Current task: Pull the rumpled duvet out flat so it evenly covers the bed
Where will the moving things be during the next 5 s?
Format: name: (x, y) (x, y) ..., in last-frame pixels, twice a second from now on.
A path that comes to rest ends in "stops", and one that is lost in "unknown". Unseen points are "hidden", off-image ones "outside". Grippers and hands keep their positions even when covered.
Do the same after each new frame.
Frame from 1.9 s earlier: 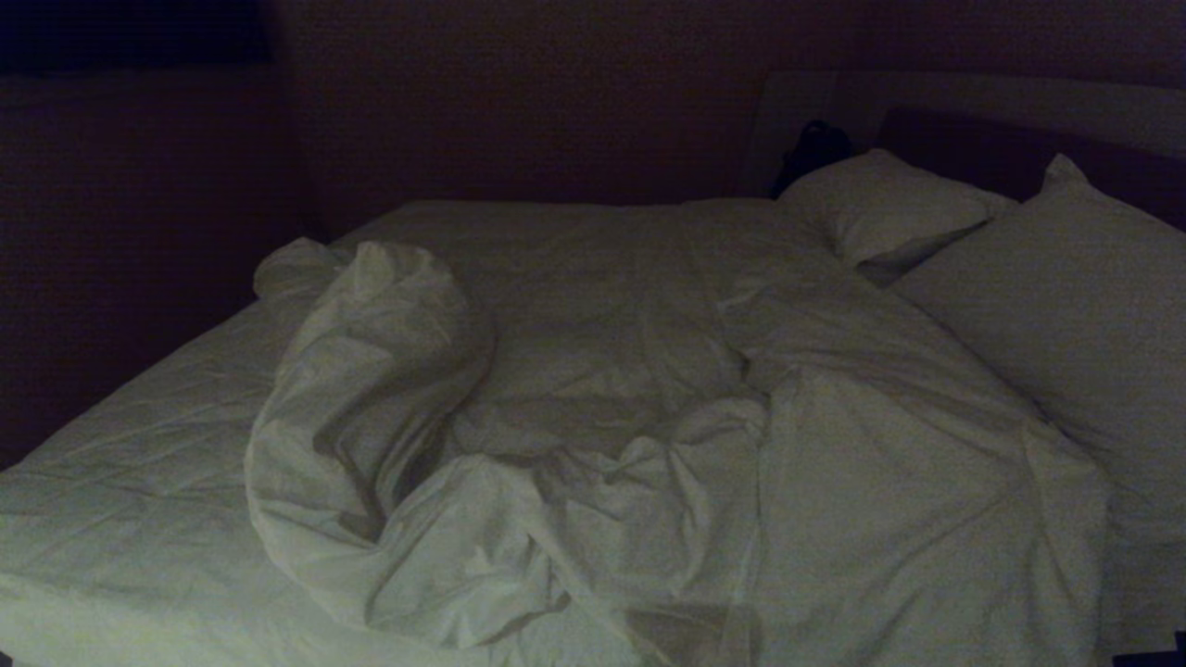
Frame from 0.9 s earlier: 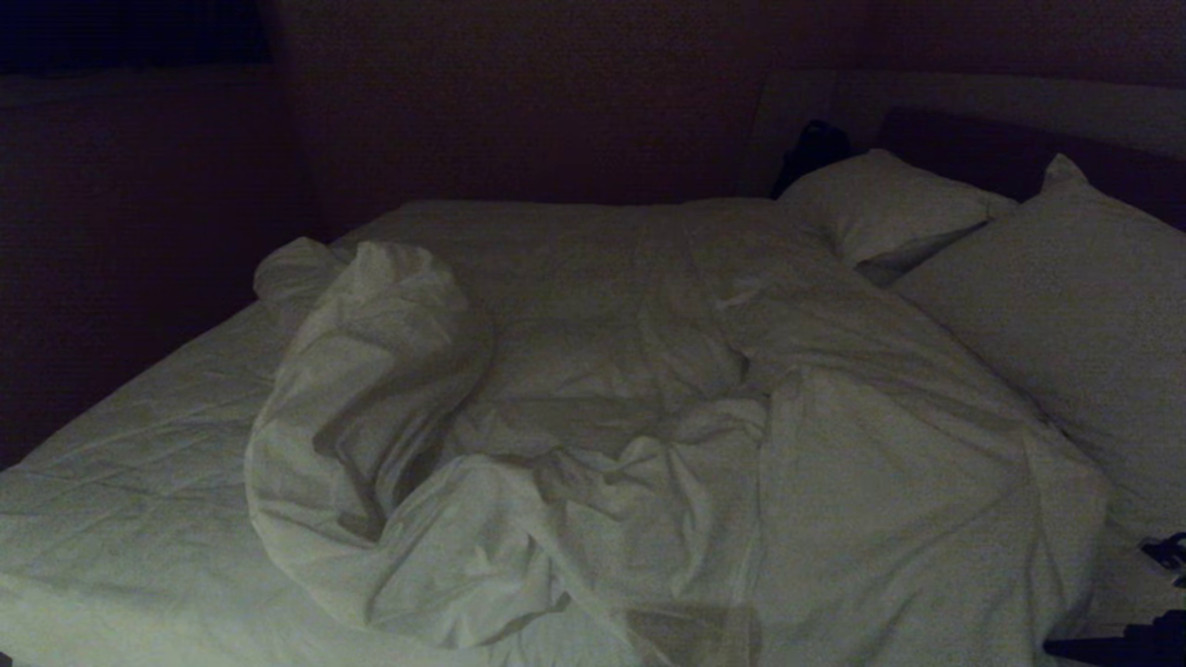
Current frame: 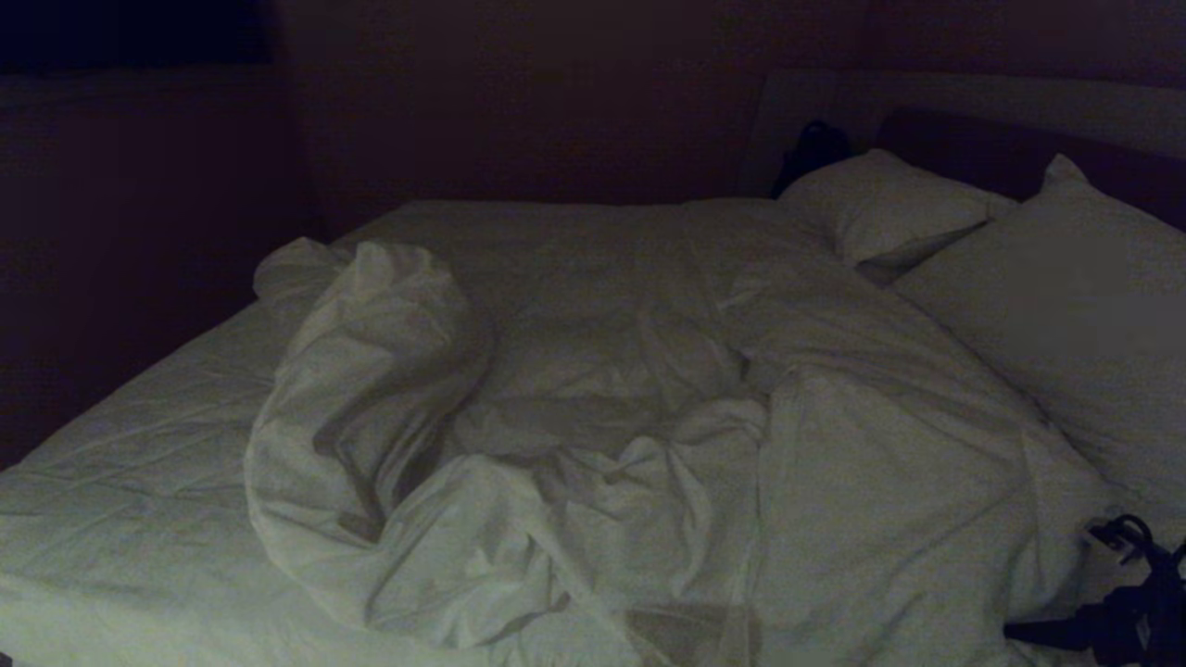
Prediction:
white duvet: (674, 434) (674, 434) (674, 434) (677, 434) (687, 440) (700, 449) stops
robot's right gripper: (1027, 609) (1022, 611) (1022, 614) (1024, 614) (1063, 599) outside outside outside outside outside outside

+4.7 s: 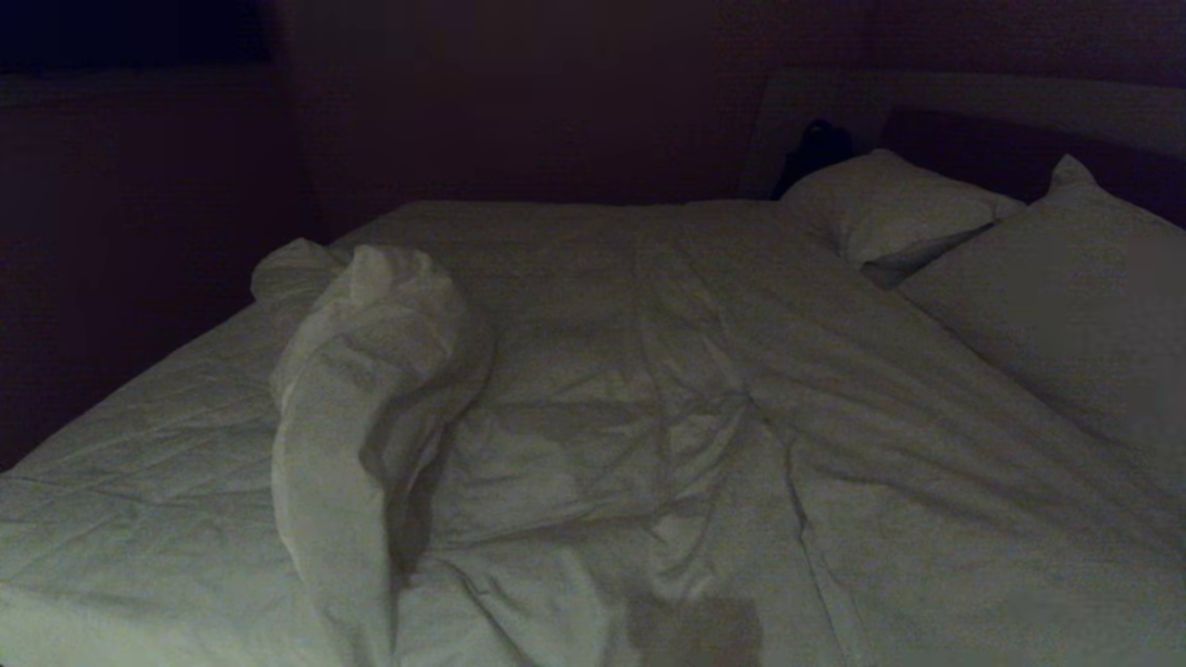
robot's right gripper: outside outside outside outside outside outside outside outside (1158, 566) (1144, 539) (1158, 570)

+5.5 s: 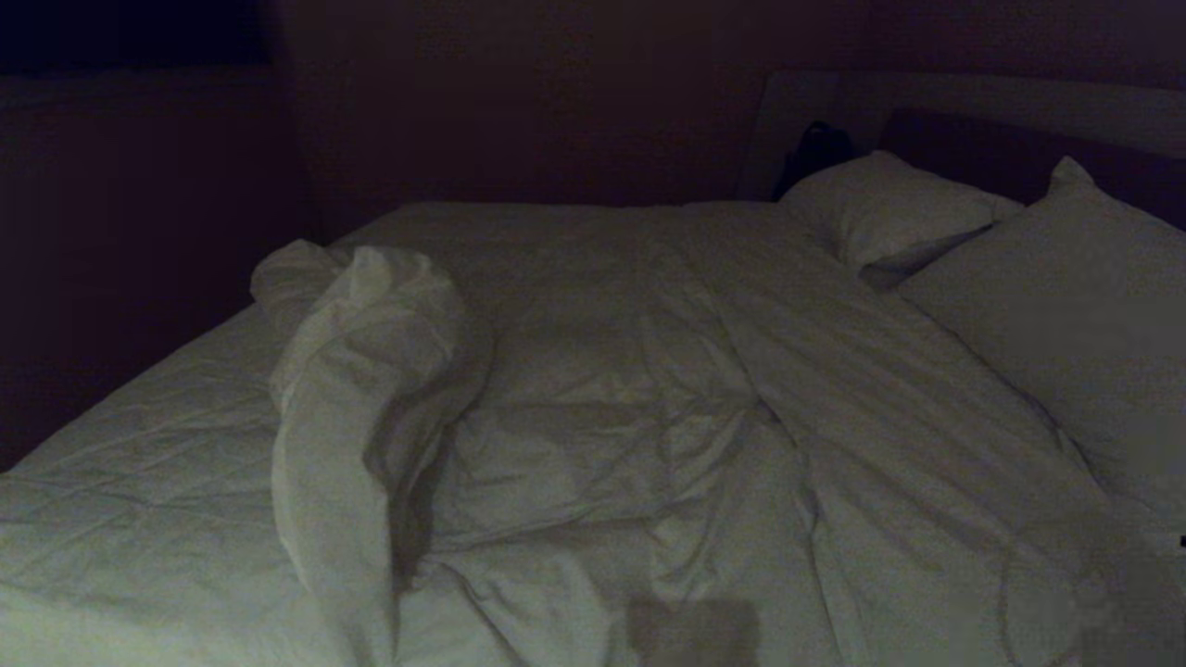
robot's right gripper: outside outside outside outside outside outside outside outside (1182, 637) outside outside

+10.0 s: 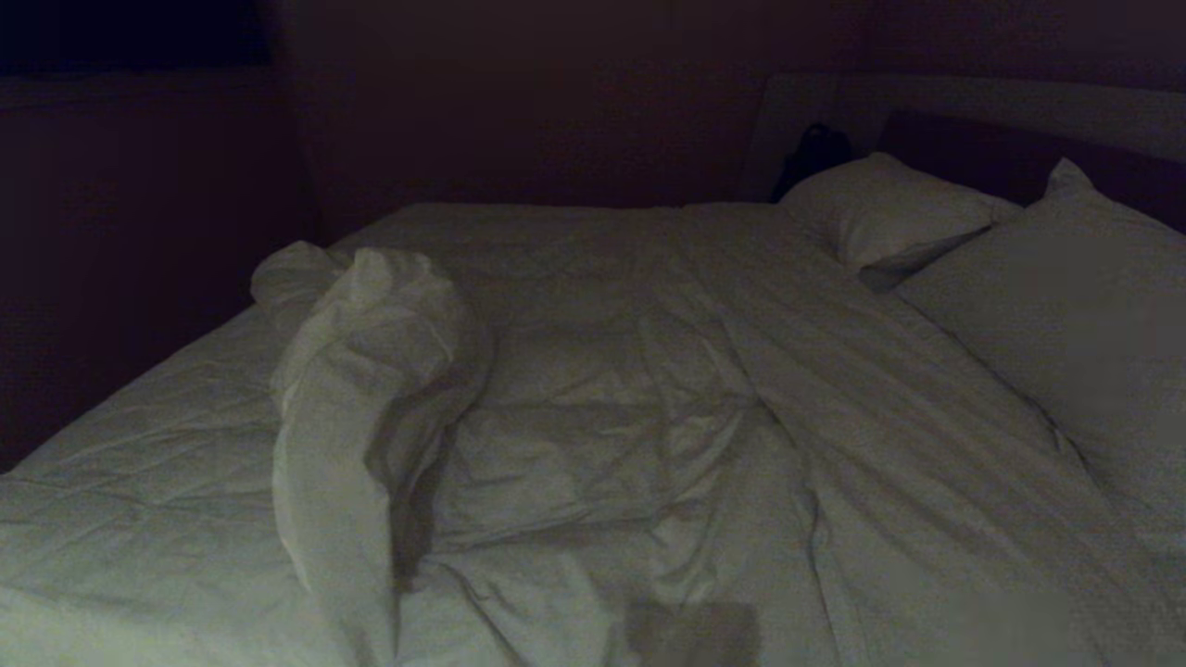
white duvet: (689, 456) (689, 456) (689, 456) (689, 456) (712, 454) (753, 448) (802, 440) (836, 432) (868, 424) (893, 415) (918, 406)

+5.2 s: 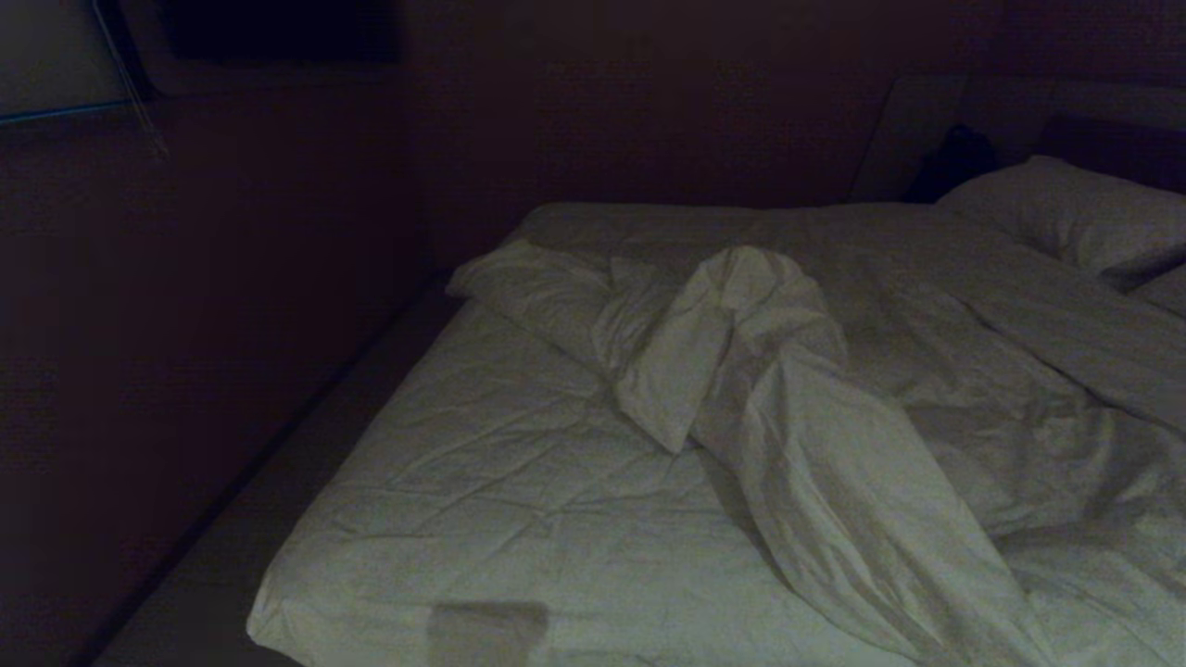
robot's right gripper: outside outside outside outside outside outside outside (907, 512) outside outside (1137, 429)

